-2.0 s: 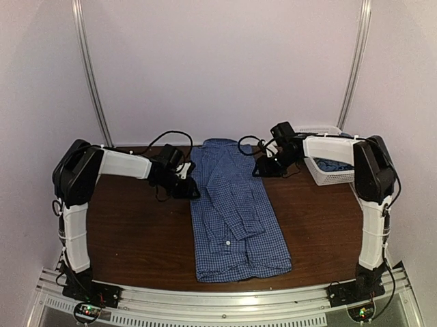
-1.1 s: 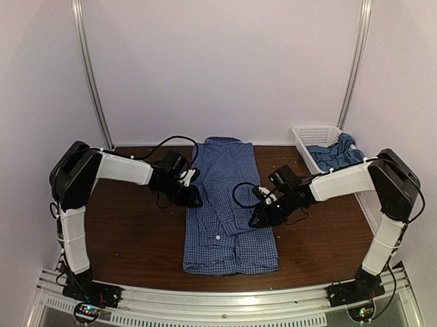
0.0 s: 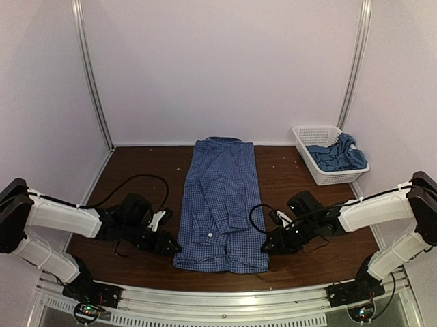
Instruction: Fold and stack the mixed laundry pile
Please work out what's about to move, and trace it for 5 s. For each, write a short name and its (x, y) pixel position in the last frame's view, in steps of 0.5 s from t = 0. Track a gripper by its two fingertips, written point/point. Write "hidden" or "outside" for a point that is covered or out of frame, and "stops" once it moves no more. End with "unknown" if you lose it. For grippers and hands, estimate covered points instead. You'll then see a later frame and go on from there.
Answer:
blue checked shirt: (222, 210) (223, 211) (221, 218) (223, 198) (222, 182) (220, 175) stops
robot's left gripper: (172, 250)/(181, 250) (181, 256)/(184, 256) (185, 260)/(185, 260) (195, 223)/(195, 223) (195, 171)/(196, 171) (193, 179)/(193, 178) (190, 175)/(190, 175) (181, 167)/(189, 163) (164, 182)/(179, 177) (175, 192)/(187, 191) (186, 191)/(195, 191)
robot's right gripper: (261, 251)/(270, 252) (257, 257)/(260, 257) (257, 263)/(257, 263) (251, 225)/(252, 225) (249, 170)/(250, 171) (248, 178)/(249, 178) (247, 168)/(247, 168) (244, 162)/(255, 166) (257, 167)/(272, 172) (249, 191)/(262, 192) (246, 189)/(254, 189)

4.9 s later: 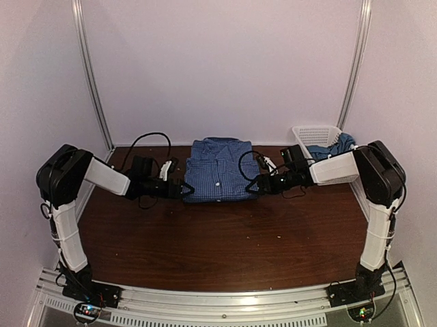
blue checked shirt: (221, 172) (221, 176) (221, 185) (221, 197) (221, 197) (221, 196) (222, 190) (222, 189) (222, 185) (222, 179) (218, 189)
robot's left gripper: (184, 191)/(194, 191) (188, 204)/(190, 203) (185, 224)/(185, 224) (170, 212)/(181, 210) (176, 190)/(186, 188) (189, 185)/(189, 184) (194, 170)/(194, 170) (194, 173)/(194, 173) (195, 165)/(195, 166) (200, 169)/(201, 169) (194, 179)/(195, 179)
robot's right gripper: (246, 190)/(255, 190) (247, 193)/(251, 194) (250, 224)/(251, 224) (257, 211)/(267, 214) (249, 193)/(257, 195) (252, 190)/(252, 190) (249, 178)/(254, 179) (259, 186)/(260, 186) (257, 178)/(257, 178) (249, 169)/(249, 169) (250, 179)/(250, 179)

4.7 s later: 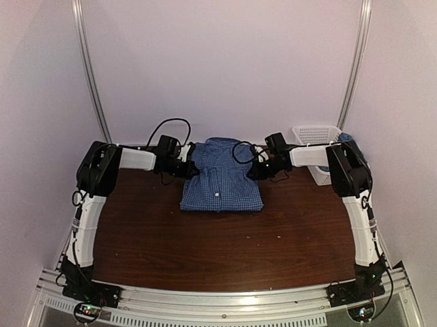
blue checked shirt: (222, 177) (217, 195) (211, 213) (210, 217) (210, 217) (213, 218) (219, 225) (221, 234) stops
robot's left gripper: (199, 174)/(199, 174) (192, 191)/(192, 191) (173, 212)/(184, 214) (161, 186)/(182, 201) (193, 245)/(198, 269) (206, 250)/(206, 258) (206, 259)/(206, 269) (196, 227)/(206, 239) (208, 225)/(217, 229) (208, 234)/(218, 238) (209, 230)/(210, 230)
robot's right gripper: (248, 177)/(249, 177) (253, 189)/(254, 189) (260, 215)/(273, 214) (232, 180)/(243, 179) (203, 202)/(208, 201) (199, 216)/(202, 215) (208, 228)/(213, 226) (235, 210)/(242, 210) (254, 220)/(260, 222) stops

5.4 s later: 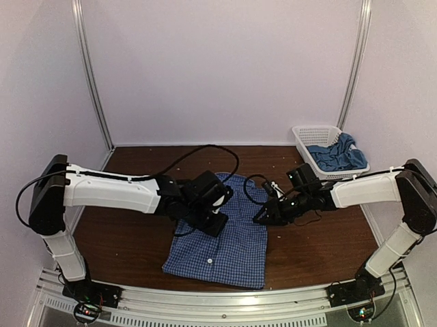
robot's left gripper: (221, 228)/(221, 228) (221, 229)/(229, 232) (193, 204)/(207, 210) (176, 222)/(186, 224) (185, 220)/(192, 221) (191, 221)/(192, 221) (191, 221)/(192, 221) (191, 219)/(192, 219) (186, 214)/(186, 215) (178, 209)/(179, 209) (168, 208)/(179, 213)
robot's right gripper: (253, 221)/(259, 222) (253, 221)/(259, 222) (243, 216)/(249, 218) (235, 221)/(243, 222) (262, 226)/(271, 226) (263, 229)/(265, 229) (261, 229)/(268, 229) (261, 232)/(261, 232) (254, 223)/(254, 223) (251, 218)/(251, 218) (256, 228)/(256, 228)

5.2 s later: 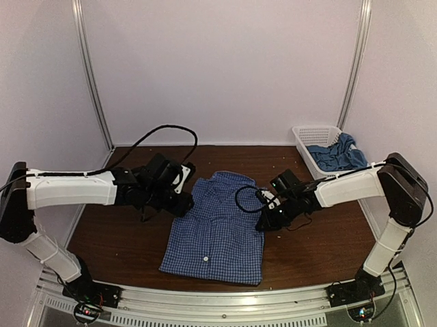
robot's left gripper: (182, 200)/(193, 206) (201, 226)/(212, 231) (208, 227)/(208, 227) (221, 221)/(222, 222) (223, 228)/(230, 231) (183, 208)/(190, 209) (177, 228)/(186, 229) (187, 226)/(187, 226) (187, 226)/(187, 226) (188, 223)/(188, 223) (190, 222)/(191, 222)
robot's right gripper: (257, 229)/(257, 229) (255, 229)/(255, 229) (255, 229)/(255, 229) (255, 228)/(255, 228) (253, 217)/(258, 218) (226, 209)/(231, 209) (211, 233)/(214, 232) (214, 231)/(218, 231) (256, 228)/(262, 228) stops

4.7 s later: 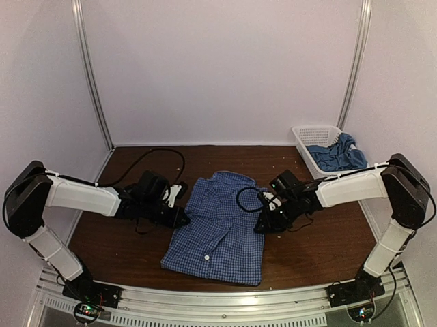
blue checked shirt: (219, 230) (219, 230) (218, 230) (218, 228) (219, 225) (220, 222) (221, 221) (221, 221) (228, 236) (232, 245) (233, 241)
robot's left gripper: (189, 222)/(189, 222) (190, 222)/(191, 222) (184, 218)/(184, 218) (176, 216)/(177, 216) (175, 222)/(179, 225) (165, 205)/(187, 215) (199, 242)/(208, 276) (216, 248)/(217, 268) (213, 262)/(213, 264) (209, 279)/(209, 282) (211, 257)/(211, 259)
robot's right gripper: (255, 231)/(262, 231) (256, 230)/(258, 230) (255, 226)/(255, 226) (253, 217)/(253, 217) (255, 227)/(255, 227) (254, 217)/(260, 217) (227, 195)/(233, 195) (210, 227)/(213, 227) (208, 230)/(213, 230) (232, 185)/(237, 184) (233, 207)/(236, 207)

